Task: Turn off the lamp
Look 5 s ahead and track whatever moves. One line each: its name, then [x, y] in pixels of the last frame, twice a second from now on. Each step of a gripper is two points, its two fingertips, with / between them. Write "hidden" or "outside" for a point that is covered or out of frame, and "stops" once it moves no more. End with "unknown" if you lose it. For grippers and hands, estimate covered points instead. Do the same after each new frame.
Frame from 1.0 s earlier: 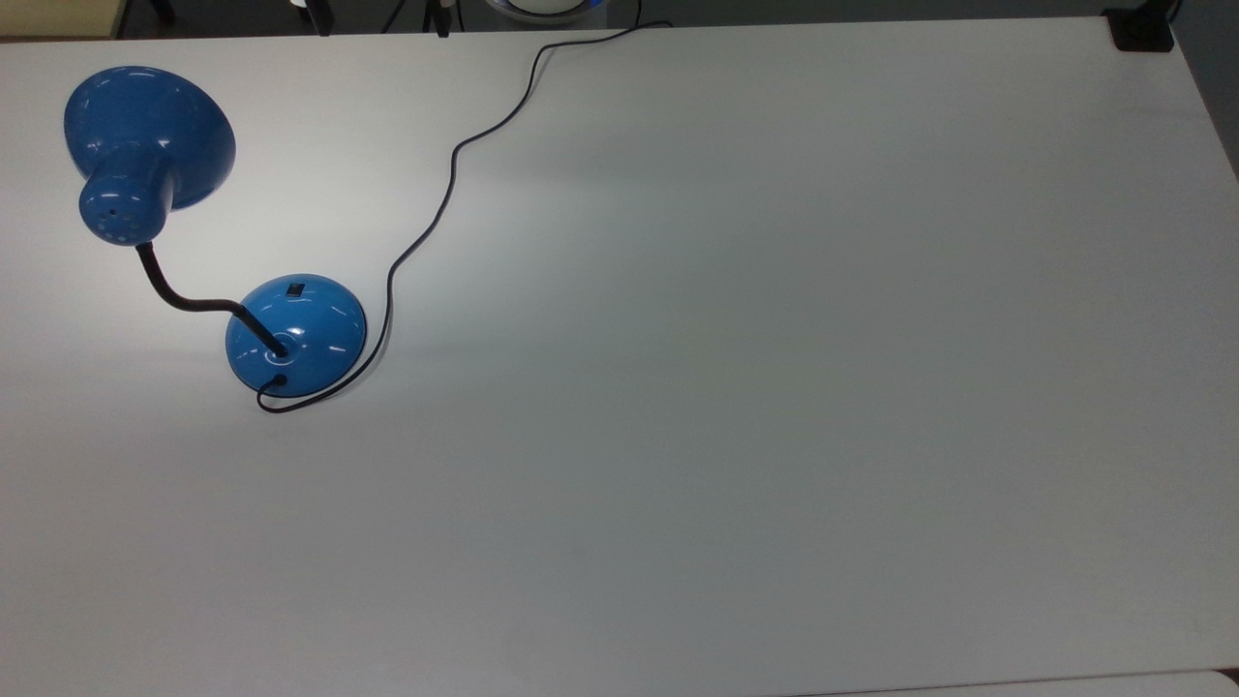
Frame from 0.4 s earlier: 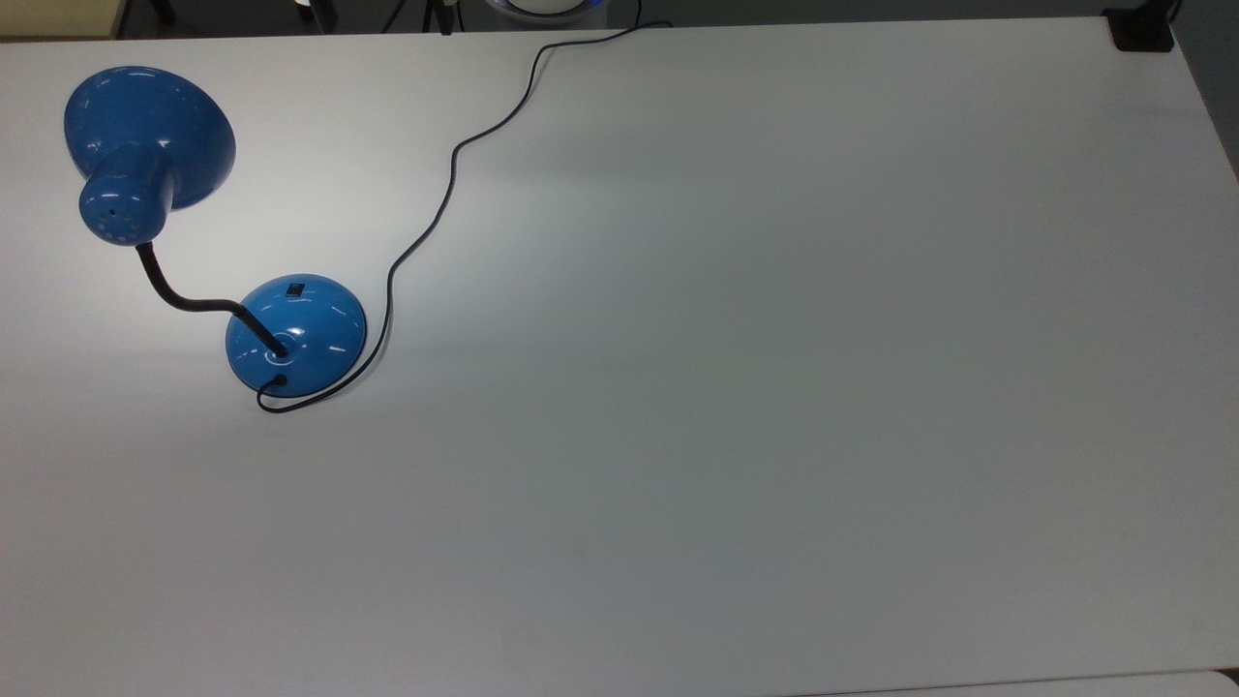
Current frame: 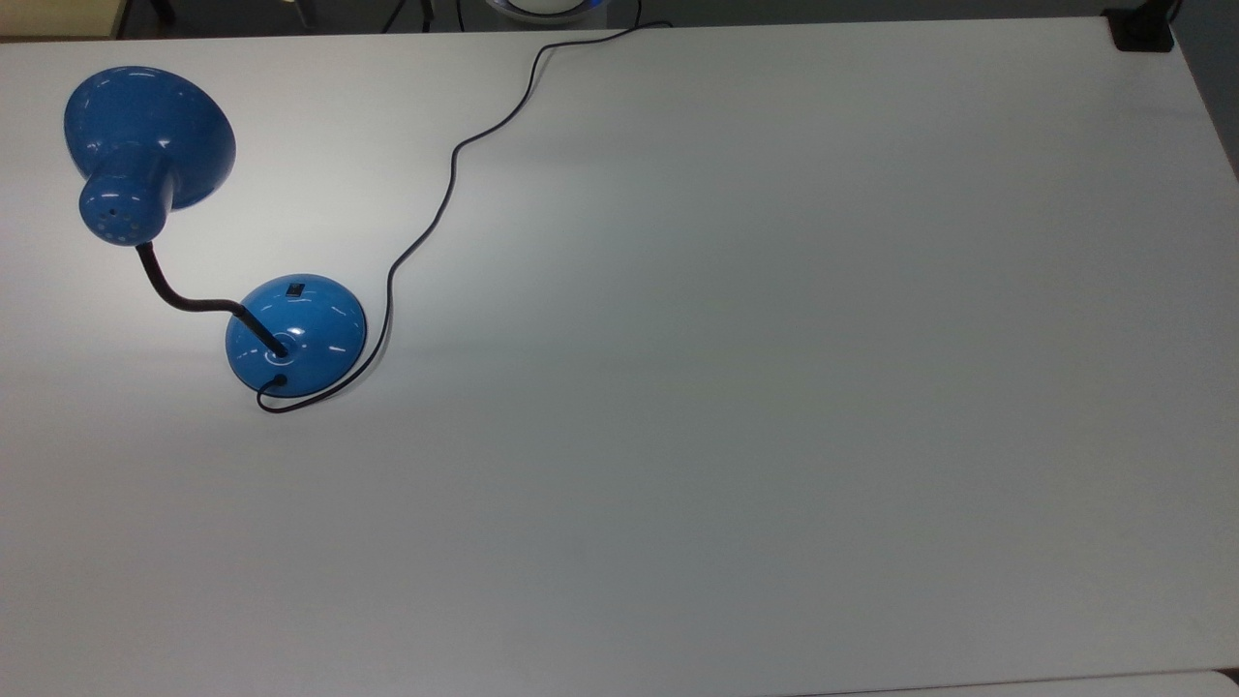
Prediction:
gripper: [313, 18]/[420, 14] [291, 74]/[380, 57] [303, 145]/[336, 140] [302, 233]/[303, 233] [288, 270]/[289, 270] [284, 288]/[285, 288] [285, 289]/[285, 289] [289, 284]/[290, 284] [305, 227]/[312, 226] [227, 65]/[292, 44] outside

